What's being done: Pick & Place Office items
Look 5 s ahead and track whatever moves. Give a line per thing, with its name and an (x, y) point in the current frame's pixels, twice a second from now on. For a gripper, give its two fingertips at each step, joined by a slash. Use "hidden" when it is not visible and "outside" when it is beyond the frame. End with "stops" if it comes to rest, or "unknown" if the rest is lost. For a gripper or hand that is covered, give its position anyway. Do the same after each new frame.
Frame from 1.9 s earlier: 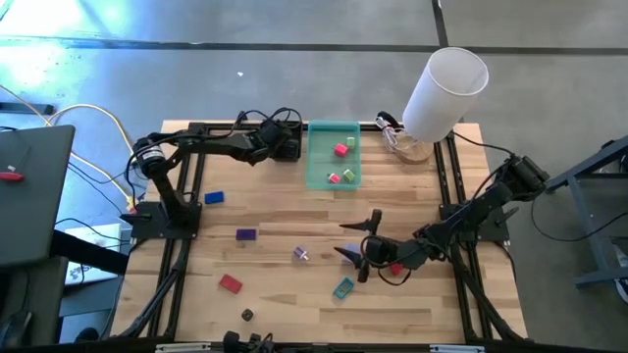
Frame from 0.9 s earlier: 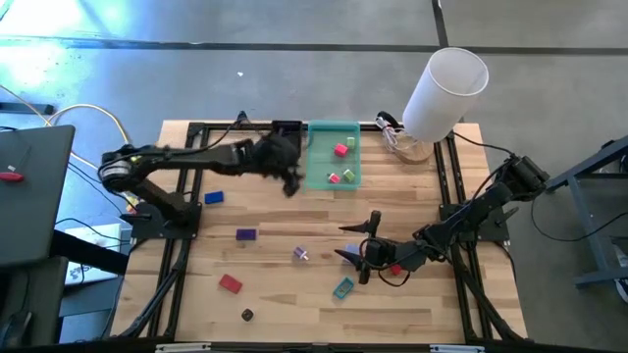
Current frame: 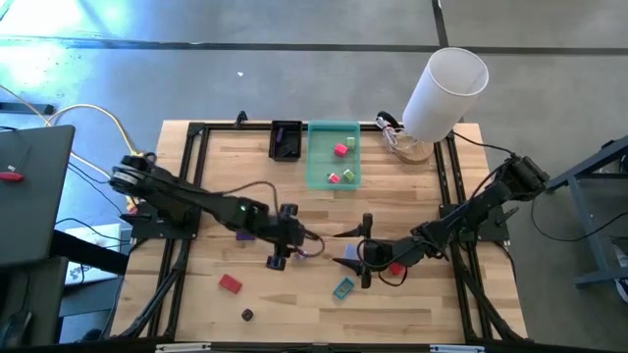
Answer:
purple and silver peg: (301, 253) hidden hidden hidden hidden hidden hidden hidden (307, 234) (311, 230) (315, 224)
robot's left gripper: (302, 236)/(300, 249) (303, 248)/(298, 260) (300, 246)/(297, 258) (300, 247)/(295, 260) (303, 240)/(297, 259) (304, 242)/(297, 261) (301, 250)/(298, 260) (302, 228)/(302, 235) (311, 228)/(313, 235) (312, 219)/(316, 225) (316, 215)/(320, 221)
robot's right gripper: (333, 259)/(334, 238) (336, 267)/(336, 246) (340, 279)/(336, 258) (339, 277)/(336, 256) (340, 277)/(336, 256) (340, 276)/(336, 256) (340, 276)/(336, 256) (336, 265)/(336, 245) (327, 234)/(333, 220) (323, 233)/(328, 218) (322, 231)/(326, 216)

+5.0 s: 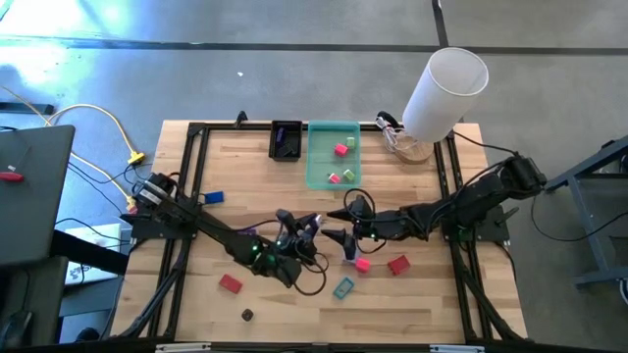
purple and silver peg: (315, 224) (319, 224) (321, 224) (321, 227) (321, 228) (322, 230) (327, 222) (337, 201) (351, 165) hidden hidden
robot's left gripper: (316, 215)/(320, 221) (322, 214)/(324, 221) (323, 216)/(325, 222) (322, 220)/(325, 229) (322, 221)/(326, 231) (323, 224)/(326, 234) (321, 223)/(327, 241) (322, 242)/(323, 262) (316, 240)/(316, 259) stops
robot's right gripper: (322, 231)/(326, 216) (316, 232)/(320, 217) (317, 232)/(319, 220) (317, 230)/(318, 222) (318, 232)/(319, 225) (318, 233)/(319, 226) (319, 229)/(321, 222) (335, 213)/(339, 206) (343, 171)/(348, 164) (342, 150)/(348, 145) (338, 165)/(342, 161)

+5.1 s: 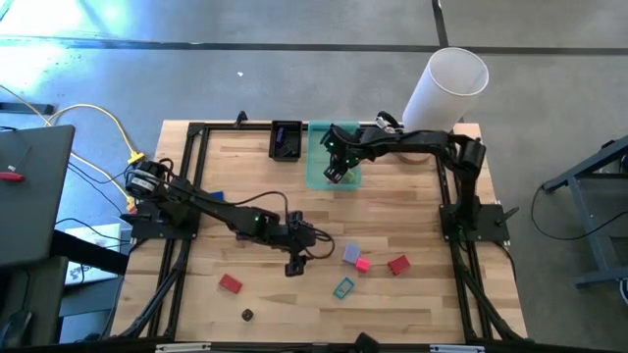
robot's right gripper: (337, 166)/(341, 161) (336, 166)/(343, 160) (334, 164)/(339, 158) (347, 187)/(350, 180) (343, 224)/(344, 215) (339, 223)/(342, 209) (374, 266)/(373, 246) (395, 272)/(397, 254) (398, 269)/(393, 251) stops

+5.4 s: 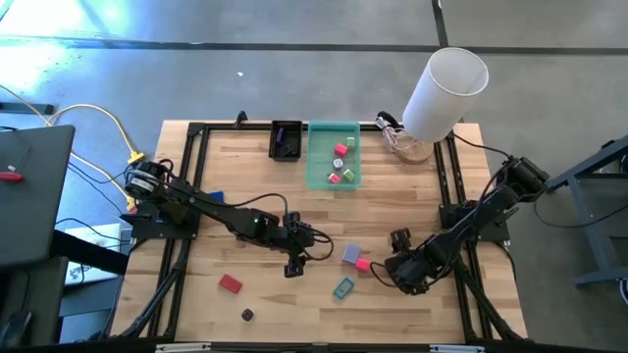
red rectangular block: hidden hidden hidden hidden (382, 250) (364, 236) (354, 235) (346, 233) (341, 229) stops
robot's left gripper: (310, 240)/(311, 259) (310, 240)/(311, 259) (310, 240)/(311, 259) (310, 240)/(311, 259) (313, 241)/(315, 260) (338, 241)/(341, 259) (343, 228)/(348, 246) (346, 225)/(351, 242) (346, 219)/(351, 236) (347, 227)/(349, 234) (346, 231)/(348, 238)
robot's right gripper: (400, 272)/(394, 254) (400, 275)/(395, 258) (399, 277)/(394, 259) (398, 275)/(394, 260) (390, 264)/(389, 251) (364, 239)/(364, 228) (353, 237)/(354, 226) (343, 233)/(345, 221) (341, 231)/(343, 219) (339, 235)/(340, 223) (345, 246)/(347, 233)

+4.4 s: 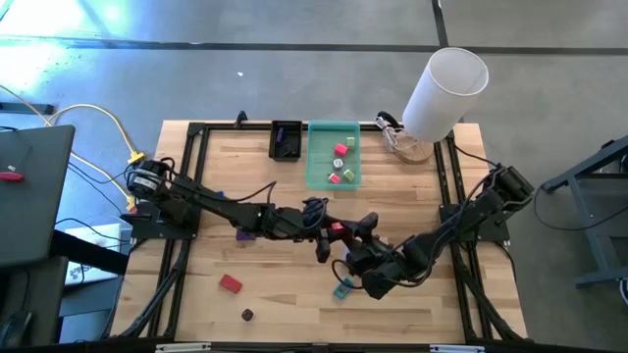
red rectangular block: (339, 229) (340, 231) (320, 197) (310, 168) (311, 155) (314, 156) hidden hidden hidden (318, 171) (318, 171)
robot's left gripper: (347, 226)/(349, 233) (347, 232)/(349, 239) (322, 196)/(326, 203) (312, 170)/(317, 175) (309, 153)/(314, 156) (313, 154)/(318, 157) (315, 158)/(321, 161) (318, 156)/(326, 161) (305, 177)/(311, 186) (260, 224)/(261, 237) (252, 230)/(250, 243)
robot's right gripper: (340, 234)/(341, 222) (343, 247)/(344, 233) (359, 268)/(362, 255) (355, 271)/(357, 256) (350, 271)/(351, 255) (349, 275)/(348, 258) (352, 282)/(349, 264) stops

